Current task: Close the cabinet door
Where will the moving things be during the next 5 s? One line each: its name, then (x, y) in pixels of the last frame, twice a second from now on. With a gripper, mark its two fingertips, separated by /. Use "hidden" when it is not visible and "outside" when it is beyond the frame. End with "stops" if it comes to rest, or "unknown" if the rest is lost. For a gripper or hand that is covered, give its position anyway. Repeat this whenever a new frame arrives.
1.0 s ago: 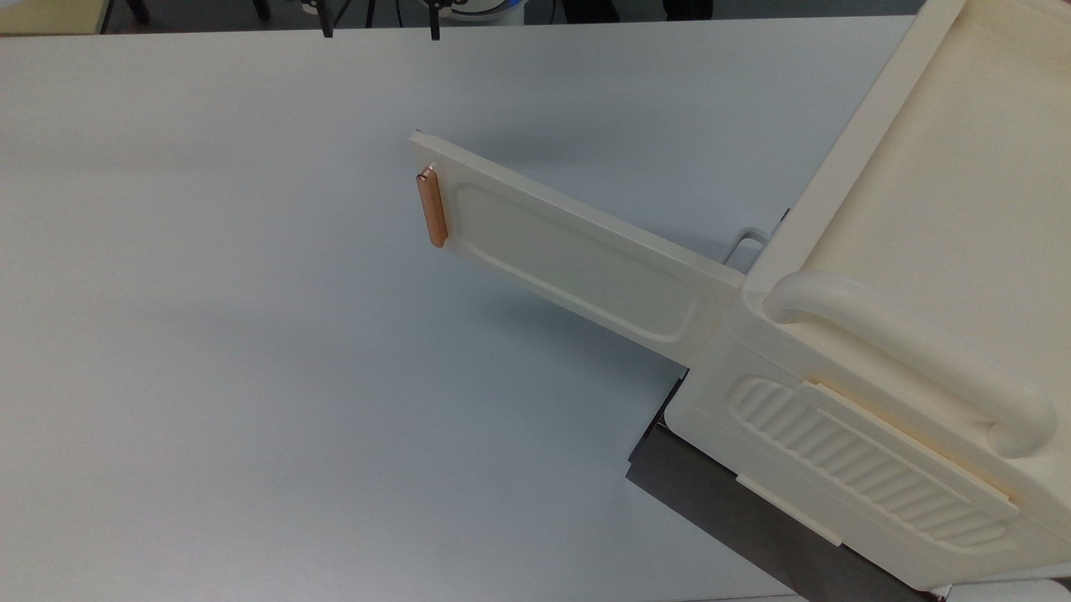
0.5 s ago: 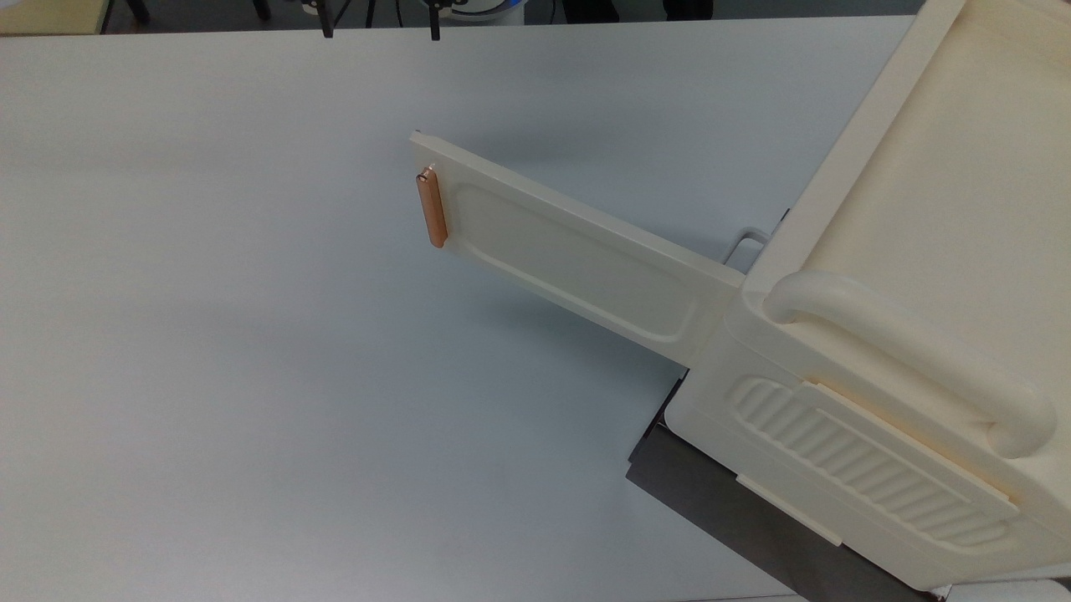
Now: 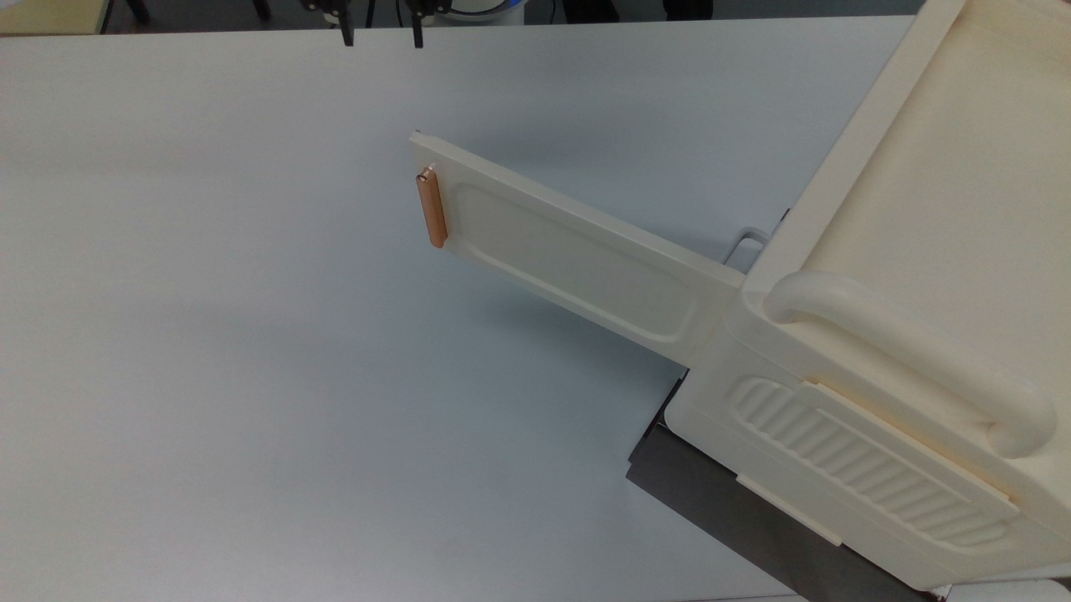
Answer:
cream cabinet door with copper handle: (571, 252) (571, 252) (571, 252) (571, 252) (571, 252) (602, 229) (702, 193) (803, 197) stops
gripper: (354, 44)/(418, 45) (388, 64)/(389, 64) (382, 114)/(383, 114) (364, 127)/(365, 127) (402, 188)/(403, 188) (557, 188)/(558, 188) (686, 115)/(688, 115) (766, 97)/(767, 96) (752, 111)/(753, 111) (525, 125)/(526, 125) (405, 84)/(406, 84)

